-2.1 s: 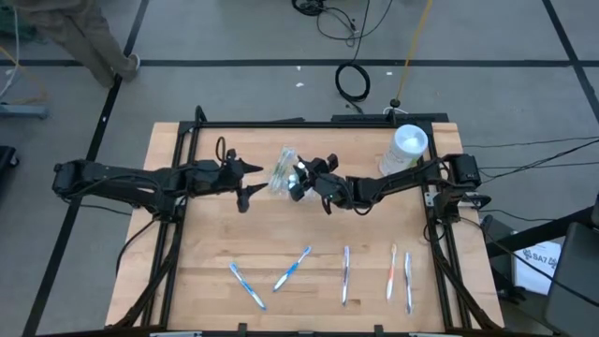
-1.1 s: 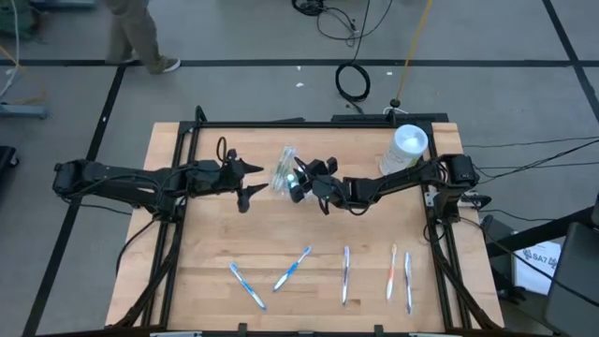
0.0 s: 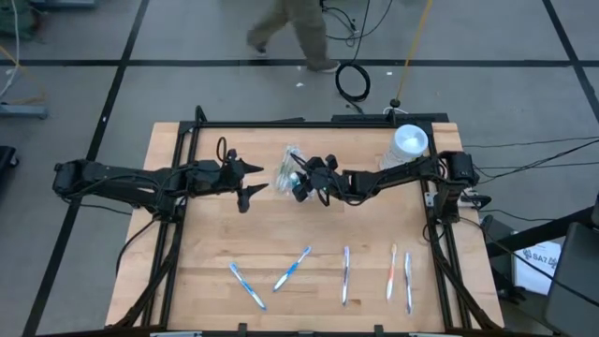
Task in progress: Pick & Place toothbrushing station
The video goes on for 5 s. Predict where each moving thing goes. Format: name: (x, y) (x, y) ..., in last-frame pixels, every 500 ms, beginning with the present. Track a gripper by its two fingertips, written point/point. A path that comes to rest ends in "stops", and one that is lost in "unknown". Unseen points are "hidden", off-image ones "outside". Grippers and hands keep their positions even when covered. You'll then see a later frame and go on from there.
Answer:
purple and white toothbrush: (345, 275) (345, 275) (345, 275) (345, 275) (346, 275) (347, 273) (339, 263) (329, 225) (323, 172) (319, 178) (318, 179)
robot's right gripper: (296, 171)/(301, 167) (295, 172)/(300, 166) (298, 198)/(301, 189) (330, 256)/(334, 248) (346, 256)/(353, 252) (342, 249)/(346, 247) (336, 245)/(336, 244) (307, 201)/(307, 200) (319, 155)/(320, 154) (317, 165)/(317, 164) (318, 171)/(320, 168)

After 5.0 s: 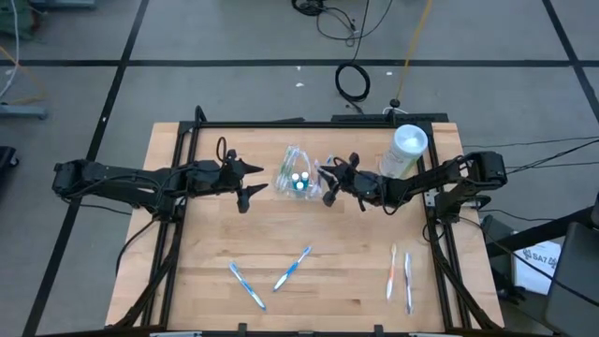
blue and white toothbrush: (247, 286) (247, 286) (247, 286) (247, 286) (247, 286) (247, 286) (246, 282) (245, 278) (248, 268) (269, 230) (289, 193)
robot's left gripper: (264, 169)/(268, 184) (263, 173)/(268, 186) (258, 225)/(257, 238) (238, 247)/(245, 254) (226, 267)/(238, 267) (229, 263)/(240, 263) (238, 252)/(243, 252) (242, 248)/(244, 248) (255, 243)/(256, 243) (288, 222)/(288, 223) (296, 175)/(297, 177)
robot's right gripper: (318, 171)/(320, 168) (317, 168)/(323, 159) (324, 160)/(329, 152) stops

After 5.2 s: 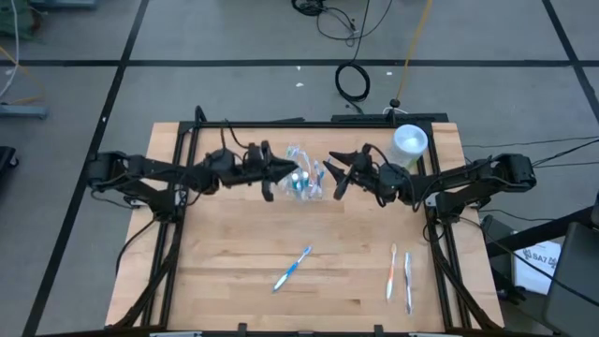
blue and white toothbrush: (298, 178) (283, 165) (284, 168) stops
robot's left gripper: (298, 164)/(298, 166) (278, 143)/(279, 145) (284, 149)/(285, 150) (287, 158)/(288, 159) (285, 157)/(287, 160) (280, 150)/(286, 160) (279, 158)/(282, 169) (280, 165)/(282, 176) stops
robot's right gripper: (323, 161)/(329, 154) (321, 180)/(325, 171) (321, 184)/(325, 176) (321, 184)/(325, 176) (321, 186)/(325, 178) (318, 209)/(319, 199) (317, 214)/(317, 204) (334, 235)/(337, 226) (390, 267)/(399, 264) (401, 271)/(411, 269) (404, 265)/(410, 264)

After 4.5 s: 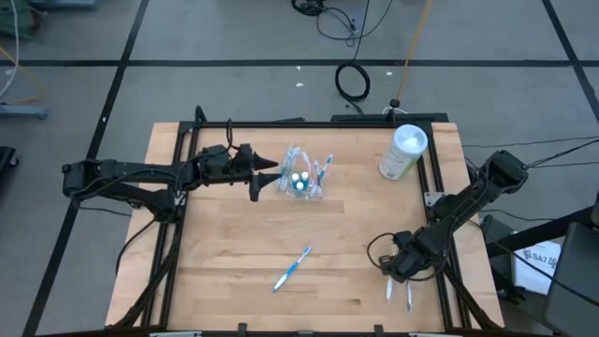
purple and white toothbrush: (317, 180) (317, 180) (317, 180) (317, 180) (317, 180) (316, 181) (309, 182) stops
gray and white toothbrush: (408, 283) (408, 280) (398, 272) (376, 250) (336, 204) (317, 187) (313, 188) (309, 189) stops
robot's left gripper: (278, 164)/(281, 175) (278, 165)/(281, 175) (278, 164)/(281, 175) (278, 164)/(281, 174) (278, 164)/(281, 174) (278, 164)/(281, 175) (278, 165)/(281, 176) (278, 168)/(281, 178) (282, 202)/(281, 214) (288, 229)/(290, 241) (299, 248)/(302, 259)
robot's right gripper: (401, 271)/(411, 269) (404, 265)/(410, 264) (398, 267)/(399, 266) (368, 240)/(369, 239) (323, 189)/(323, 189) (315, 177)/(315, 177) (321, 180)/(321, 179) (318, 185)/(322, 179) (320, 185)/(324, 178) (316, 182)/(321, 175) (314, 176)/(319, 169)

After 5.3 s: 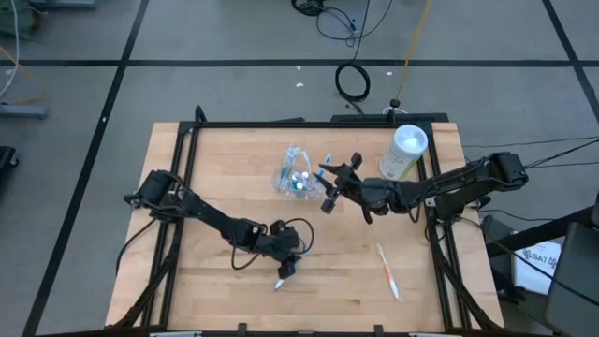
blue and white toothbrush: (292, 269) (288, 259) (283, 243) (277, 197) (278, 165) (281, 163) (283, 167) (285, 168) (285, 168) (286, 173) (285, 173)
robot's left gripper: (298, 247)/(301, 258) (295, 245)/(297, 253) (296, 246)/(297, 246) (288, 202)/(288, 203) (286, 154)/(286, 154) (277, 158)/(277, 158) (285, 157)/(285, 157) (284, 163)/(284, 163) (284, 165)/(285, 166) (286, 170)/(287, 172) (282, 167)/(289, 175)
robot's right gripper: (314, 172)/(319, 165) (314, 170)/(319, 163) (314, 171)/(319, 164) (315, 174)/(320, 167) (317, 182)/(321, 175) (317, 190)/(321, 182) (316, 188)/(320, 180) (316, 188)/(320, 180) (313, 203)/(316, 195) (313, 211)/(316, 197) (318, 233)/(320, 219)

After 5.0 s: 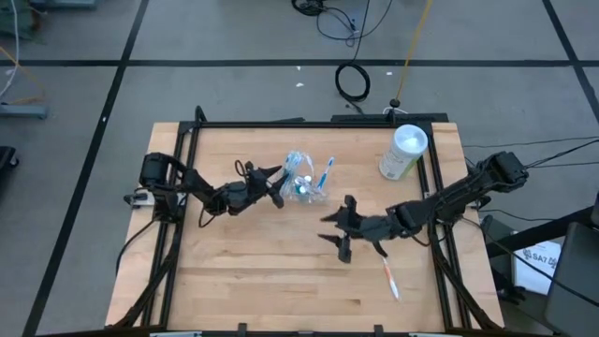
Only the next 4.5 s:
orange and white toothbrush: (388, 272) (388, 272) (388, 272) (388, 272) (387, 271) (378, 264) (346, 231) (328, 184) (326, 186) (324, 188)
robot's right gripper: (318, 233)/(320, 219) (352, 248)/(359, 239) (386, 260)/(396, 255) (379, 257)/(389, 251) (382, 256)/(386, 253) (373, 253)/(373, 253) (332, 226)/(332, 225) (321, 170)/(322, 170) (328, 168)/(328, 167) (324, 184)/(324, 184)

